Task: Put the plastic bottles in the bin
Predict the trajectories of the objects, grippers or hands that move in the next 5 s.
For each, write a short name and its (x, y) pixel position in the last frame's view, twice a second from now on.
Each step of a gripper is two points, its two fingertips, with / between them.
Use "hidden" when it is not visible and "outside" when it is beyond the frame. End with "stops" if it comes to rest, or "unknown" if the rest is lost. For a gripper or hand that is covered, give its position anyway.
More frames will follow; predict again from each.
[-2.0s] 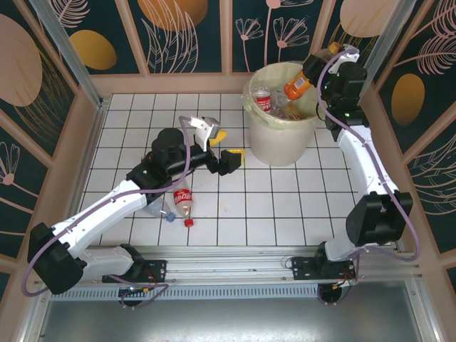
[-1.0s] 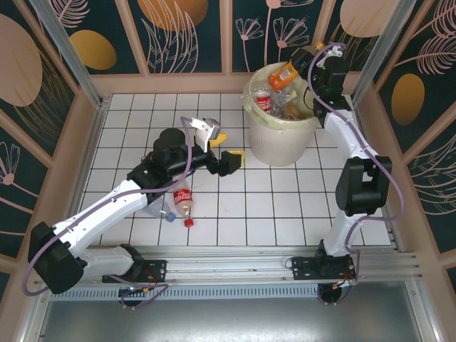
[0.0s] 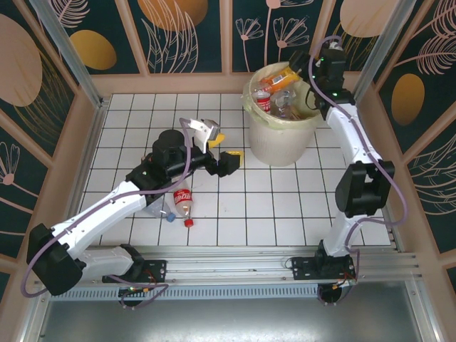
orange-label bottle: (286, 77) (286, 82) (284, 89) (284, 104) stops
small brown coffee bottle: hidden hidden hidden hidden (164, 162) (164, 162) (164, 162) (165, 162) (168, 157) (172, 153) (175, 146)
robot's left gripper: (225, 137)/(243, 153) (223, 137)/(242, 152) (220, 137)/(239, 151) (207, 137)/(230, 148) (188, 137)/(213, 142) (161, 148)/(185, 142) (151, 163)/(171, 149) (150, 172)/(168, 157) (154, 161)/(169, 148) (161, 153)/(173, 143) (166, 146)/(175, 138)
robot's right gripper: (297, 57)/(314, 68) (315, 48)/(329, 55) (301, 64)/(314, 70) (304, 66)/(320, 72) (303, 85)/(321, 88) (267, 140)/(283, 135) (259, 167)/(274, 161) stops

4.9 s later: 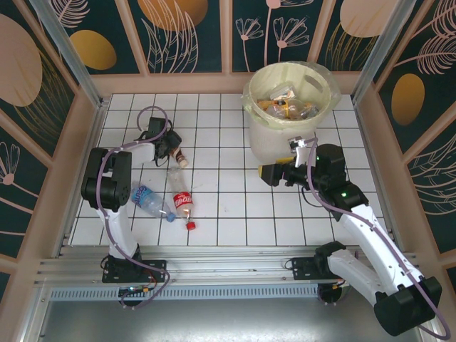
small brown coffee bottle: (175, 149) (178, 137) (184, 106) (202, 70) (239, 63) (254, 66) (266, 69) (265, 76) (269, 91) stops
robot's left gripper: (165, 148)/(174, 140) (169, 134)/(177, 126) (177, 103)/(187, 97) (197, 63)/(208, 60) (234, 51)/(245, 52) (251, 49)/(261, 50) (264, 59)/(273, 60) (262, 64)/(274, 65) (258, 64)/(276, 67) (244, 58)/(265, 64) (211, 88)/(235, 95)
robot's right gripper: (259, 168)/(276, 162) (263, 167)/(280, 160) (271, 163)/(290, 156) (281, 160)/(301, 154) (285, 160)/(307, 155) (301, 155)/(325, 155) (306, 154)/(331, 155) (307, 154)/(332, 155) (307, 154)/(332, 155) (299, 158)/(322, 156) (280, 163)/(300, 157)

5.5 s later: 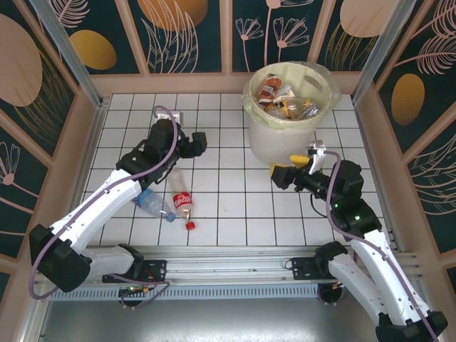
clear cola bottle with red cap: (181, 197) (181, 197) (181, 197) (181, 197) (188, 190) (205, 176) (218, 166) (223, 164) (225, 162) (228, 159) (233, 154)
robot's left gripper: (175, 138)/(200, 136) (170, 173)/(194, 167) (165, 182)/(187, 177) (169, 182)/(187, 178) (178, 177)/(190, 174) (200, 152)/(210, 148) (212, 146)/(221, 141) (215, 144)/(224, 139) (218, 142)/(227, 137) (216, 141)/(229, 134) (211, 126)/(230, 118)
robot's right gripper: (271, 165)/(290, 158) (265, 168)/(282, 162) (264, 172)/(280, 165) (263, 172)/(280, 165) (261, 171)/(278, 166) (247, 175)/(261, 172) (223, 173)/(239, 169) (216, 170)/(231, 167) (215, 168)/(227, 166) (217, 167)/(226, 166) (224, 164)/(234, 162)

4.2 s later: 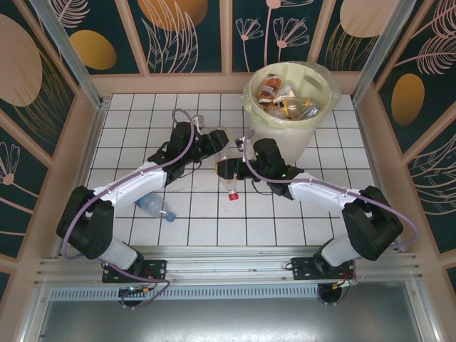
clear cola bottle with red cap: (226, 162) (230, 157) (234, 152) (242, 137) (275, 100) (299, 83) (303, 79) (304, 74) (305, 68) (296, 77) (286, 88)
robot's left gripper: (217, 142)/(227, 137) (215, 134)/(232, 125) (206, 121)/(226, 115) (197, 117)/(218, 120) (205, 118)/(224, 127) (211, 122)/(228, 131) (209, 123)/(228, 132) (208, 123)/(227, 131) (205, 123)/(225, 131) (199, 123)/(221, 130) (197, 125)/(219, 130)
robot's right gripper: (216, 167)/(226, 166) (219, 166)/(228, 164) (225, 161)/(236, 158) (232, 144)/(244, 141) (263, 109)/(277, 106) (285, 90)/(299, 90) (290, 87)/(303, 88) (290, 80)/(302, 82) (293, 70)/(304, 73) (290, 77)/(303, 81) (293, 76)/(310, 82)

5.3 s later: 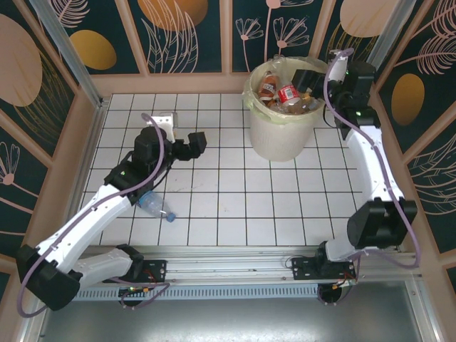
blue-label water bottle: (151, 202) (151, 202) (151, 202) (152, 200) (158, 194) (167, 184) (191, 161) (204, 150) (213, 150) (217, 146) (219, 145)
robot's left gripper: (176, 134)/(202, 134) (149, 183)/(174, 171) (139, 203)/(161, 188) (138, 204)/(158, 187) (144, 196)/(158, 184) (156, 180)/(167, 170) (182, 155)/(191, 147) (196, 145)/(203, 136) (205, 146)/(211, 136) (209, 141)/(214, 131) (211, 142)/(217, 131)
robot's right gripper: (295, 73)/(314, 76) (260, 129)/(276, 120) (229, 172)/(240, 158) (223, 177)/(234, 163) (222, 177)/(234, 163) (220, 175)/(234, 165) (213, 167)/(227, 165) (211, 162)/(224, 160) (210, 156)/(222, 155) (208, 154)/(219, 154) (210, 154)/(217, 154)

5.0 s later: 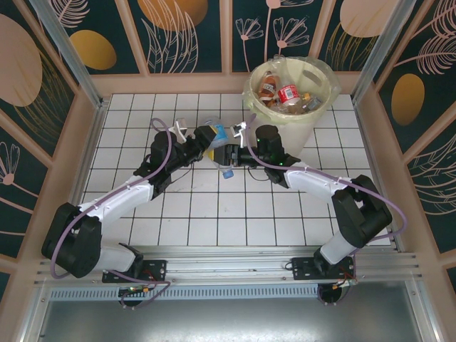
blue-label water bottle: (219, 145) (226, 139) (236, 131) (261, 108) (295, 78) (309, 69) (309, 72) (307, 78) (305, 83) stops
robot's left gripper: (211, 142)/(217, 131) (211, 137)/(219, 124) (208, 131)/(220, 121) (211, 121)/(224, 128) (218, 124)/(227, 137) (219, 125)/(228, 137) (218, 124)/(228, 136) (218, 124)/(228, 136) (218, 124)/(229, 135) (212, 122)/(227, 132) (209, 121)/(225, 131)
robot's right gripper: (210, 154)/(217, 154) (213, 151)/(220, 151) (225, 144)/(233, 143) (244, 117)/(257, 113) (284, 84)/(302, 82) (297, 77)/(316, 74) (297, 80)/(317, 76) (297, 80)/(320, 76) (301, 73)/(323, 73) (300, 79)/(318, 79) (299, 78)/(318, 78)

